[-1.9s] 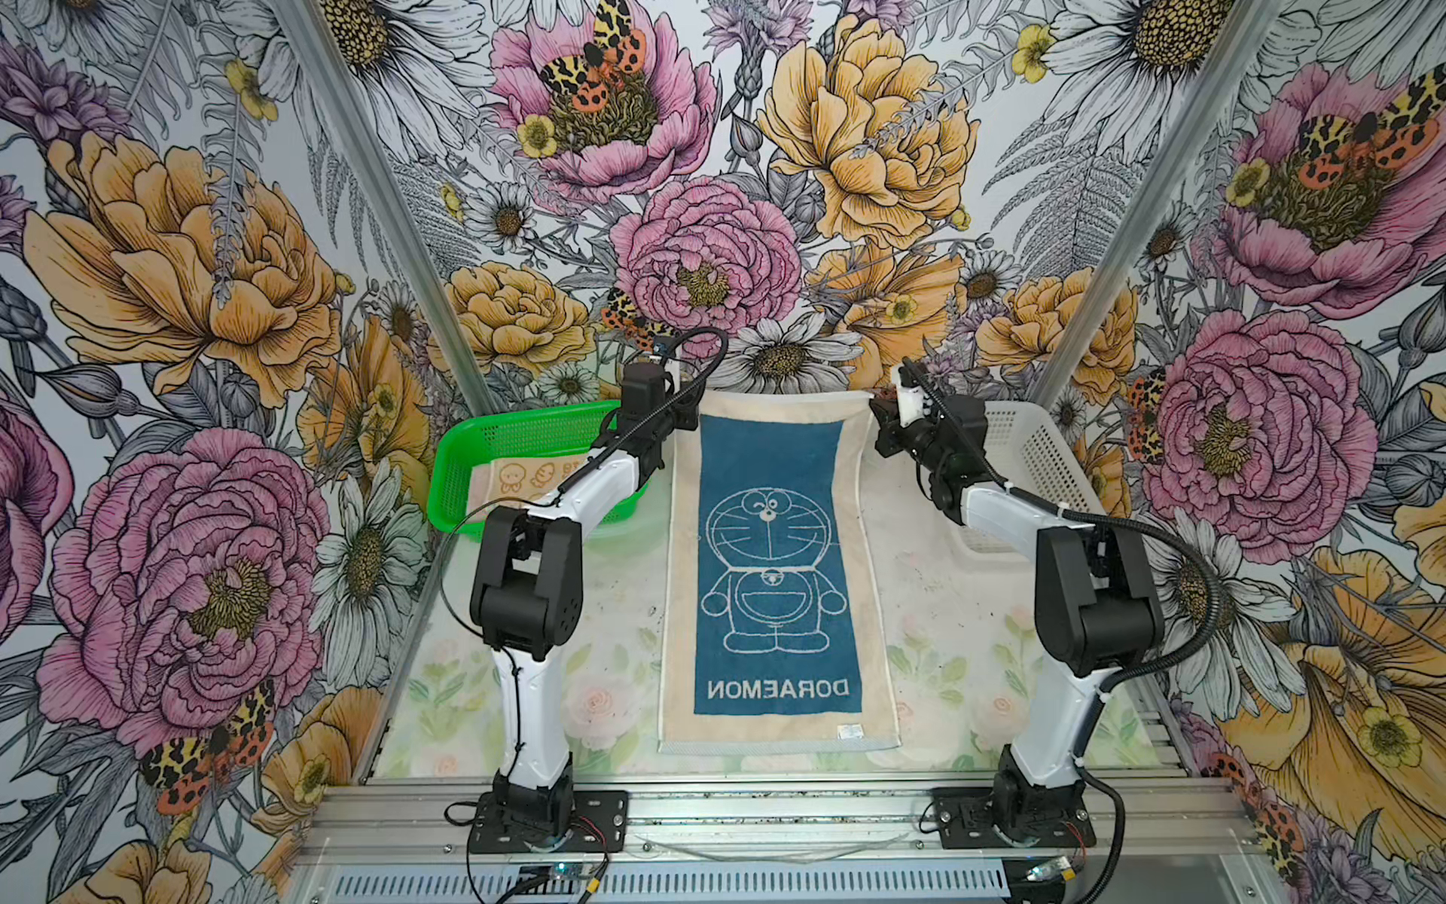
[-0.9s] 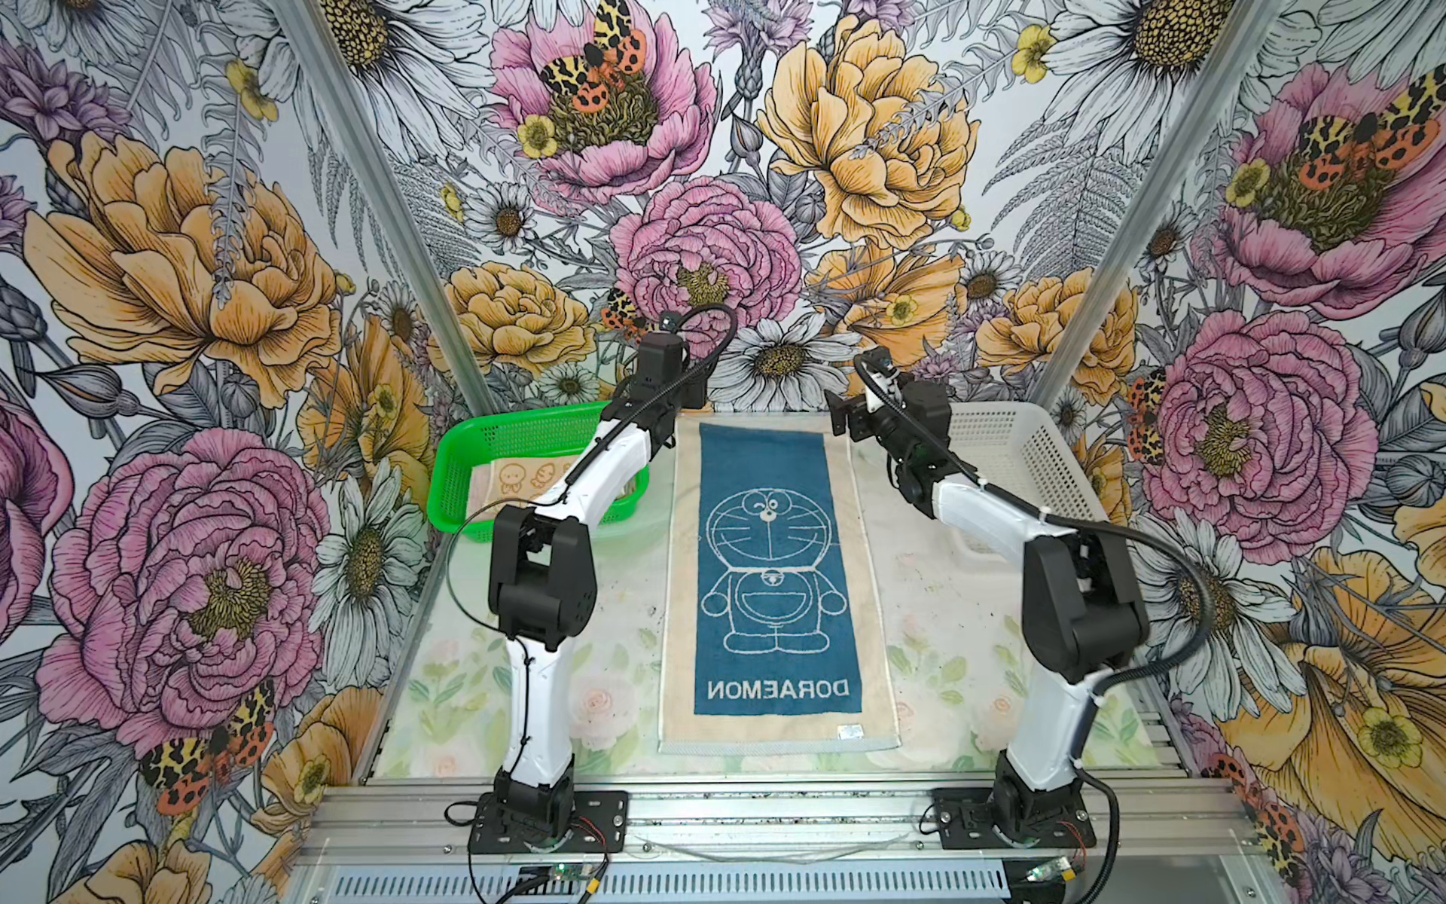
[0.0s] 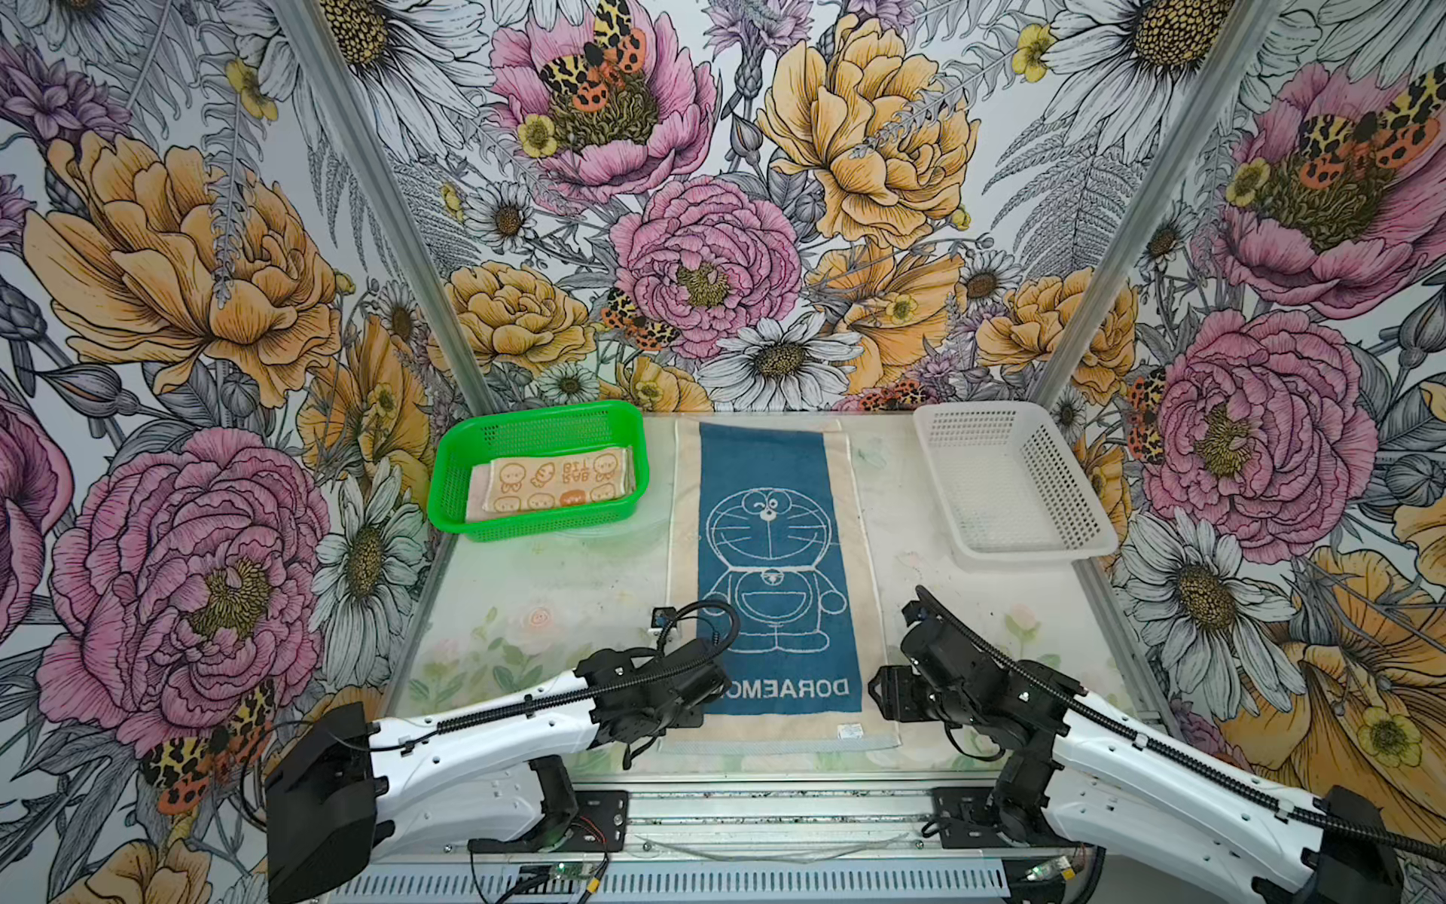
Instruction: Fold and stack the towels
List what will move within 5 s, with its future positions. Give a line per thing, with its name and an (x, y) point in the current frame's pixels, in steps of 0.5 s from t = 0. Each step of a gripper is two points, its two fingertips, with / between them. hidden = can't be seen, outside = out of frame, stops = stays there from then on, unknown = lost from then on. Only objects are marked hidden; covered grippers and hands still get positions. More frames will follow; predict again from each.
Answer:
blue and cream Doraemon towel: (775, 590) (775, 590) (775, 590) (775, 590) (770, 594) (775, 601) (783, 610) (777, 573) (773, 551) (775, 542) (775, 540)
left gripper: (703, 703)/(689, 728) (696, 732)/(685, 753) (691, 734)/(682, 753) (689, 744)/(687, 750) (680, 746)/(678, 750) (685, 725)/(682, 730) (702, 699)/(700, 703) (706, 600)/(703, 604) (702, 501)/(700, 505) (698, 478)/(696, 482) (699, 469)/(696, 475)
right gripper: (870, 685)/(881, 714) (877, 734)/(888, 759) (881, 737)/(890, 759) (886, 741)/(888, 748) (881, 741)/(883, 748) (890, 716)/(892, 721) (901, 694)/(904, 698) (860, 598)/(862, 603) (857, 497)/(859, 501) (852, 472)/(854, 476) (853, 451)/(855, 457)

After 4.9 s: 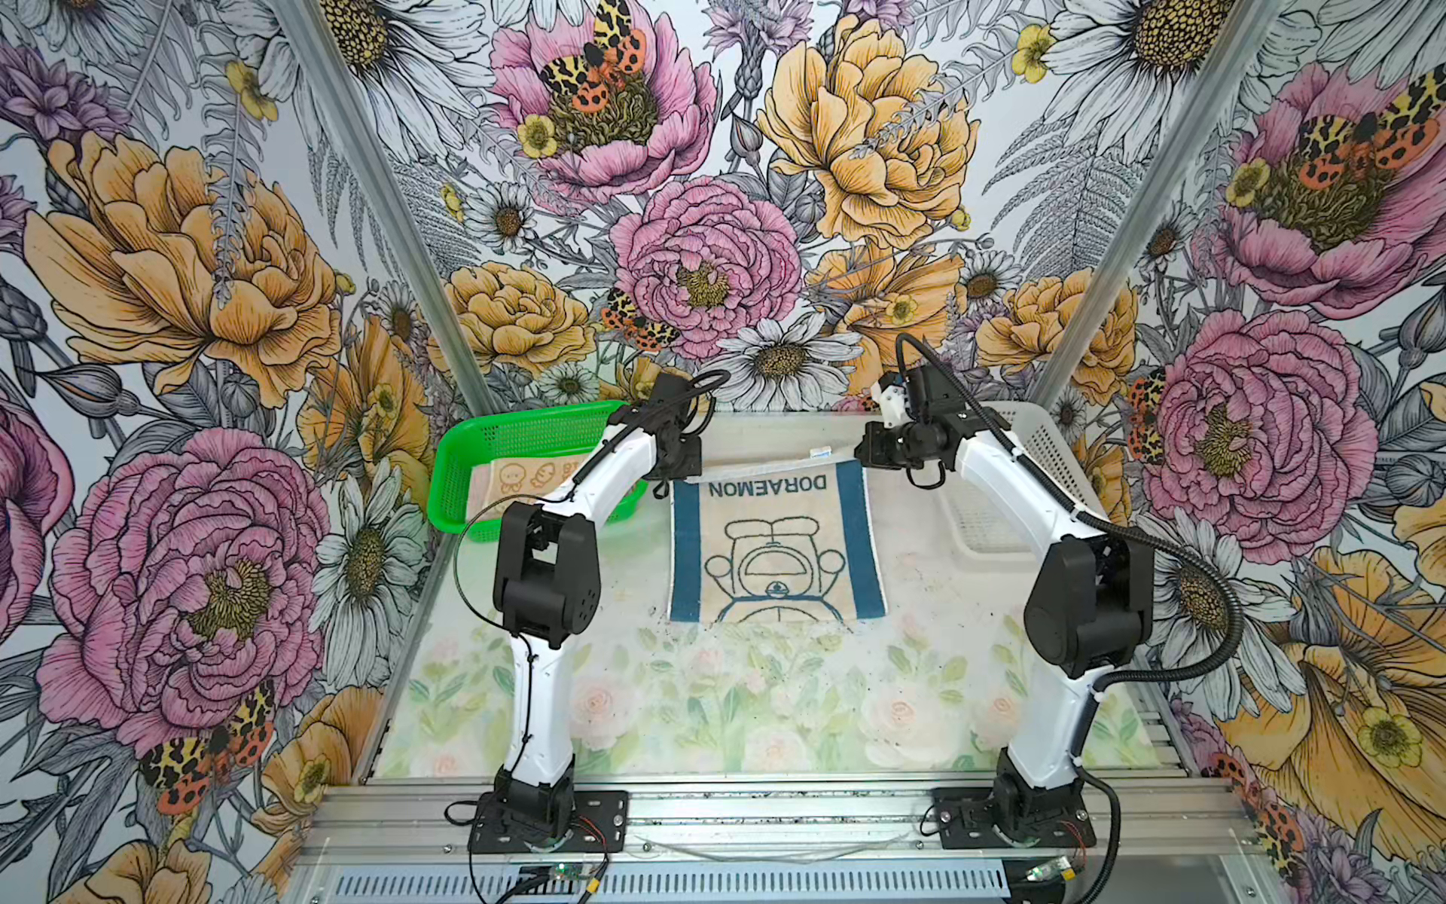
blue and cream Doraemon towel: (775, 540) (775, 539) (775, 538) (775, 538) (775, 538) (775, 538) (775, 538) (773, 538) (782, 551) (781, 605) (777, 612)
left gripper: (698, 472)/(696, 477) (702, 458)/(696, 468) (706, 444)/(696, 458) (705, 540)/(694, 558) (692, 589)/(683, 607) (689, 590)/(680, 606) (688, 592)/(683, 601) (691, 592)/(689, 597) (700, 610)/(698, 615) (688, 672)/(684, 679) (700, 640)/(690, 659)
right gripper: (854, 452)/(856, 457) (851, 447)/(852, 458) (848, 442)/(848, 459) (847, 520)/(849, 540) (862, 567)/(862, 588) (868, 574)/(868, 593) (870, 581)/(871, 592) (870, 585)/(872, 592) (879, 601)/(881, 606) (888, 656)/(891, 663) (868, 645)/(876, 664)

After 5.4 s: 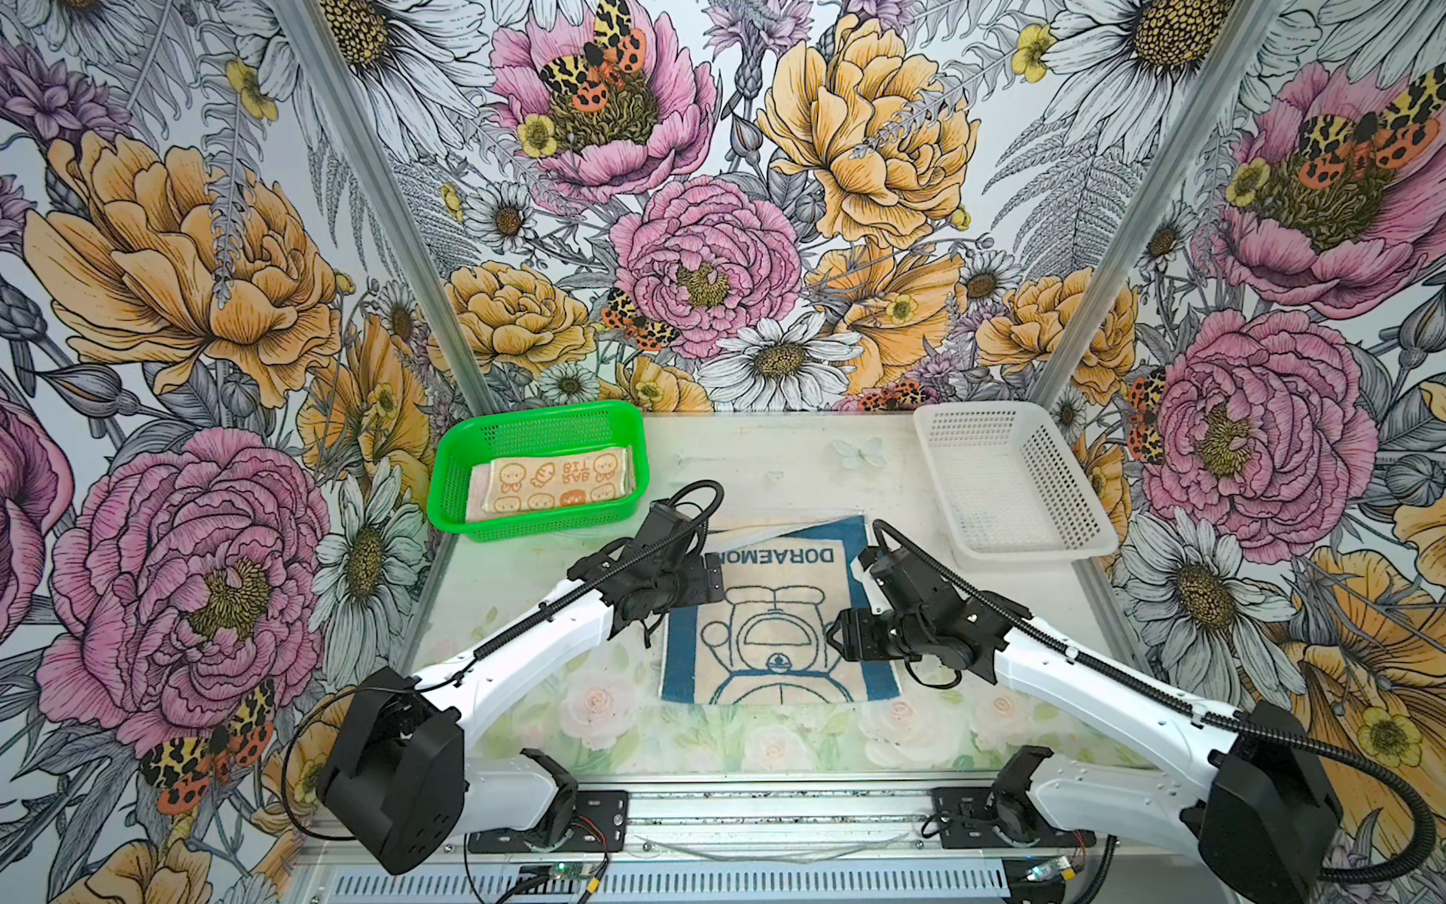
left gripper: (723, 576)/(721, 601) (728, 568)/(723, 592) (735, 557)/(728, 582) (752, 542)/(743, 563) (757, 520)/(751, 533) (757, 513)/(752, 521) (735, 571)/(727, 585) (713, 629)/(702, 648) (694, 676)/(680, 698) (689, 685)/(677, 705) (685, 695)/(680, 705)
right gripper: (825, 628)/(838, 655) (805, 628)/(821, 657) (787, 632)/(805, 660) (782, 649)/(800, 669) (782, 649)/(800, 670) (785, 650)/(803, 673) (800, 658)/(817, 681) (815, 665)/(831, 689) (827, 671)/(843, 696) (848, 679)/(861, 703) (860, 685)/(869, 701)

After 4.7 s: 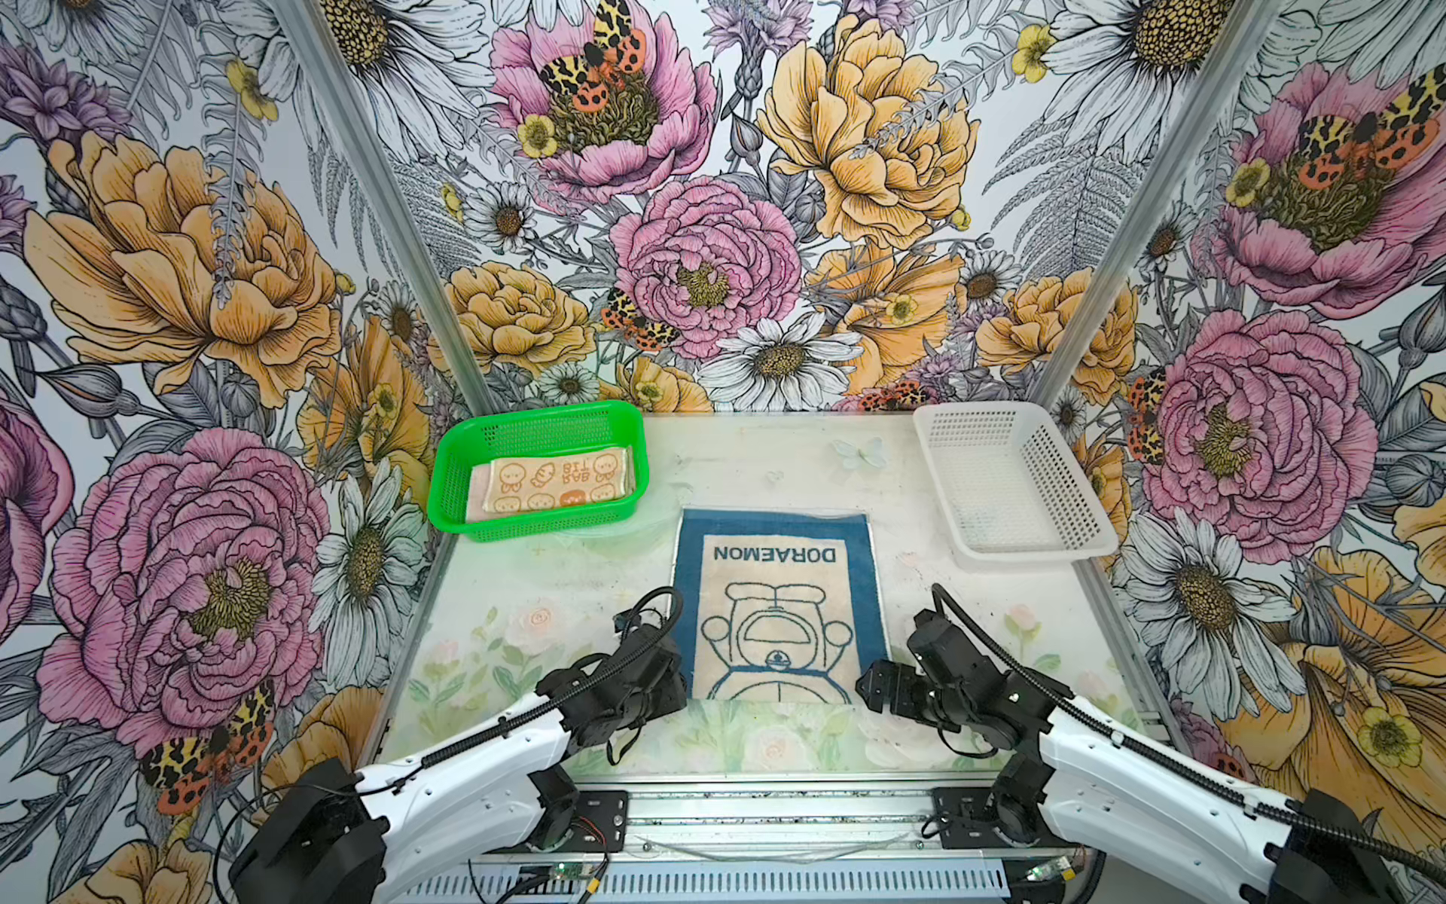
blue and cream Doraemon towel: (780, 608) (780, 608) (782, 615) (785, 615) (788, 586) (783, 580) stops
left gripper: (687, 689)/(676, 707) (685, 698)/(682, 703) (687, 701)/(685, 705) (686, 687)/(684, 692) (703, 611)/(700, 616) (711, 557)/(709, 562) (708, 542)/(706, 546) (711, 540)/(705, 554) (706, 546)/(698, 564) (703, 526)/(696, 540) (708, 524)/(703, 534)
right gripper: (856, 683)/(868, 705) (863, 687)/(870, 698) (879, 707)/(881, 712) (885, 685)/(887, 690) (891, 613)/(893, 617) (880, 565)/(883, 570) (865, 544)/(867, 549) (850, 540)/(855, 551) (846, 543)/(854, 558) (865, 530)/(869, 542) (868, 527)/(872, 537)

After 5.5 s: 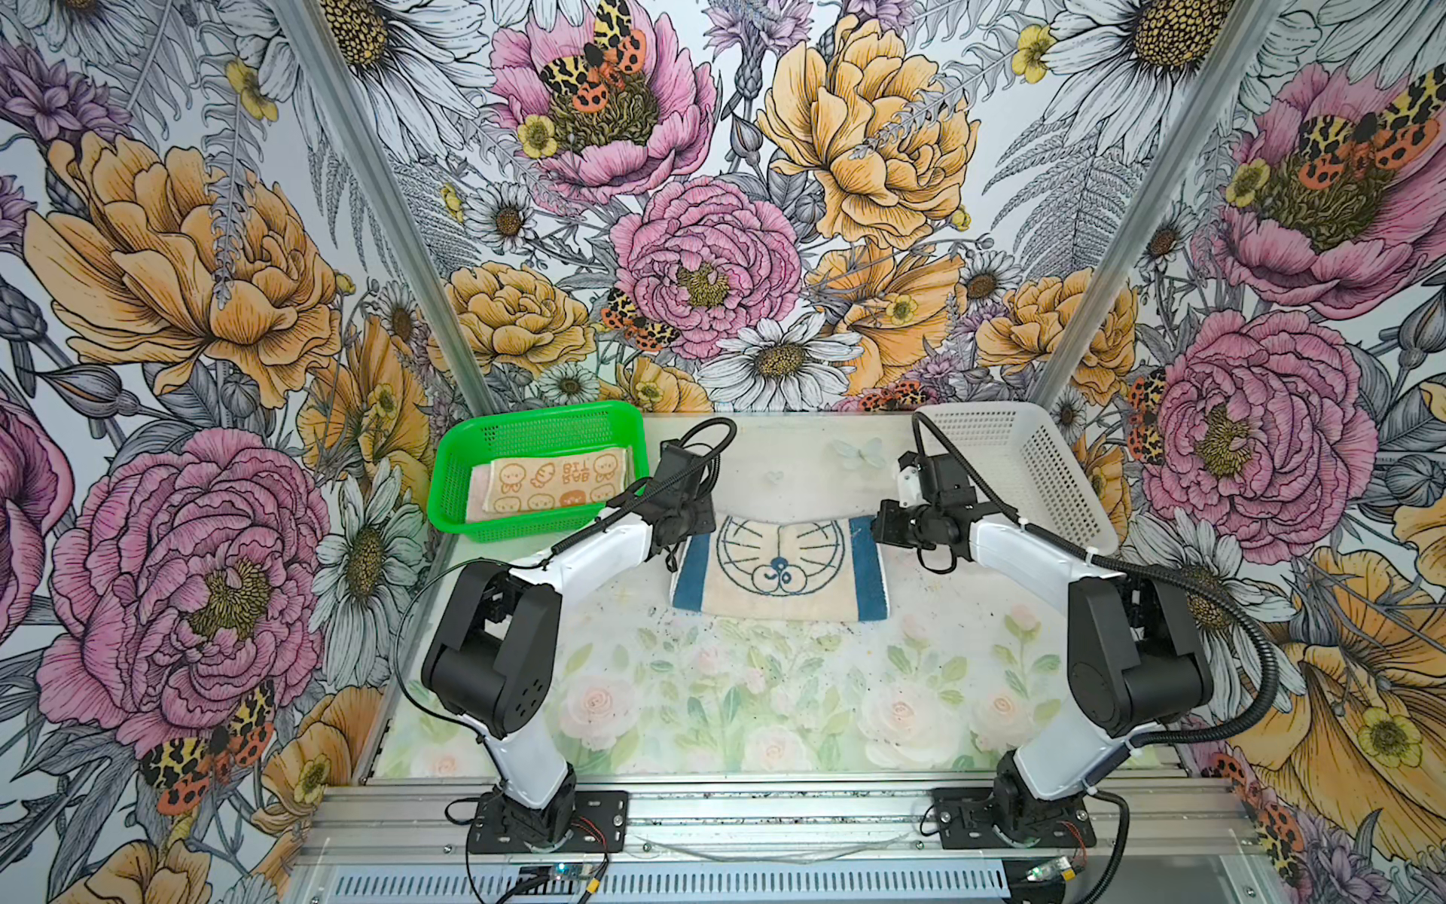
blue and cream Doraemon towel: (780, 570) (780, 570) (780, 570) (780, 570) (780, 570) (783, 568) (784, 557) (730, 514) (669, 475) (631, 449) (586, 433)
left gripper: (714, 522)/(709, 529) (716, 540)/(709, 551) (717, 559)/(709, 572) (713, 568)/(704, 584) (699, 564)/(690, 581) (719, 558)/(714, 567) (728, 525)/(726, 530) (686, 461)/(682, 466) (630, 422)/(626, 427) (580, 407)/(575, 411) (518, 400)/(514, 405)
right gripper: (872, 524)/(874, 531) (851, 545)/(859, 555) (830, 566)/(843, 578) (818, 579)/(834, 592) (818, 579)/(834, 592) (813, 576)/(829, 591) (821, 584)/(847, 607) (841, 606)/(877, 647) (805, 616)/(838, 655) (790, 619)/(822, 657) (778, 627)/(808, 663)

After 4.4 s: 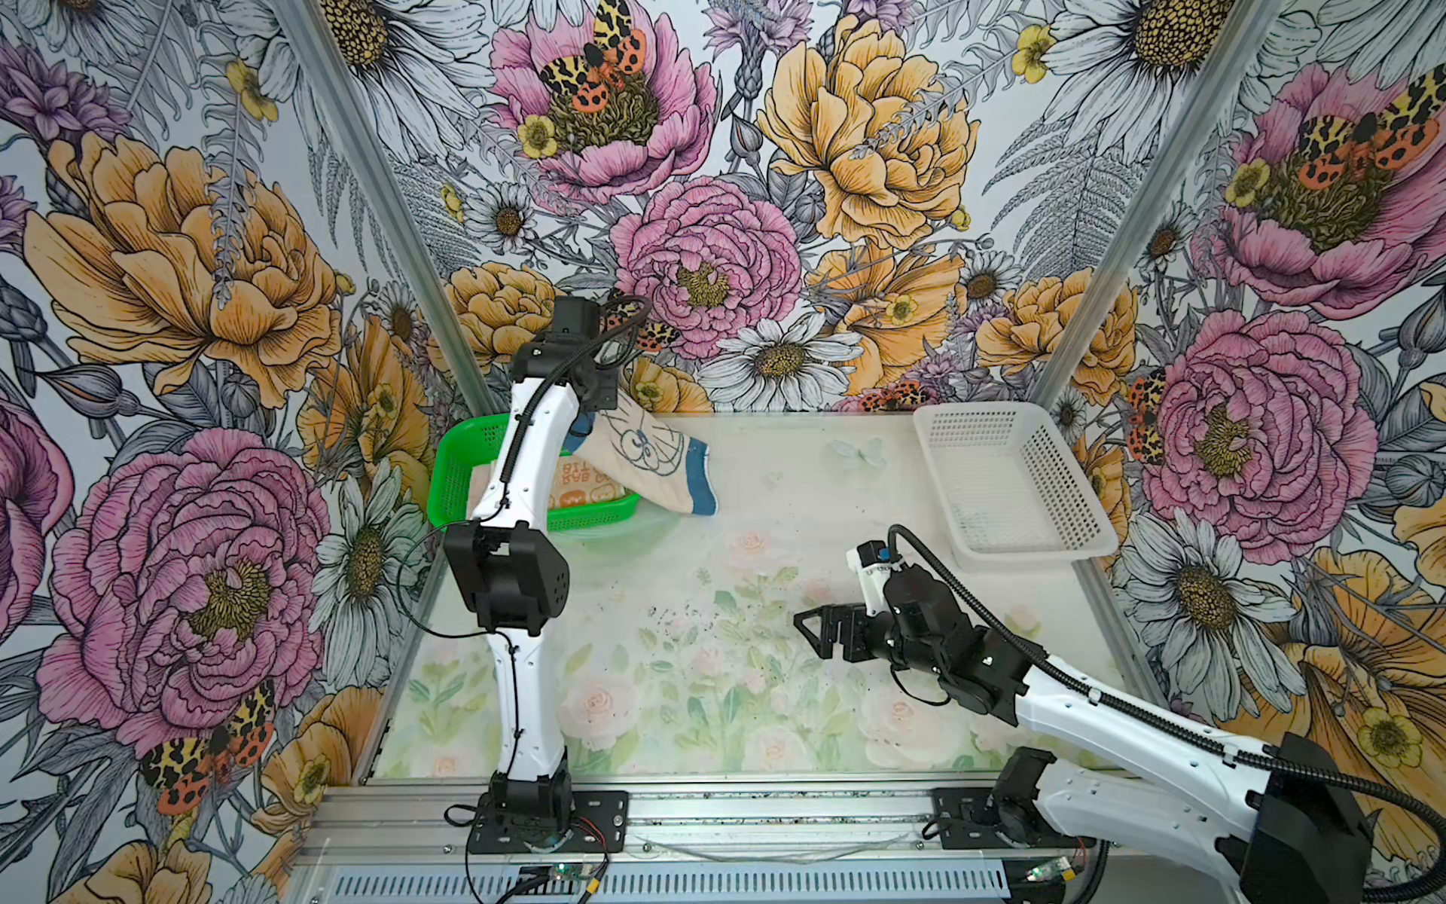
blue and cream Doraemon towel: (642, 454) (587, 429) (578, 445) (569, 451) (560, 457) (548, 466) stops
left gripper: (594, 409)/(590, 414) (522, 398)/(517, 402) (504, 409)/(499, 414) (502, 426)/(497, 431) (496, 431)/(491, 435) (502, 424)/(481, 433) (525, 455)/(481, 469) (554, 518)/(487, 531) (582, 580)/(494, 593) (596, 563)/(506, 570) (603, 558)/(517, 563)
right gripper: (793, 617)/(825, 655) (780, 626)/(809, 662) (773, 633)/(802, 667) (769, 637)/(796, 669) (762, 639)/(788, 667) (758, 638)/(783, 667) (796, 618)/(815, 650) (860, 587)/(870, 621) (925, 555)/(924, 593) (933, 581)/(933, 619) (933, 549)/(931, 592)

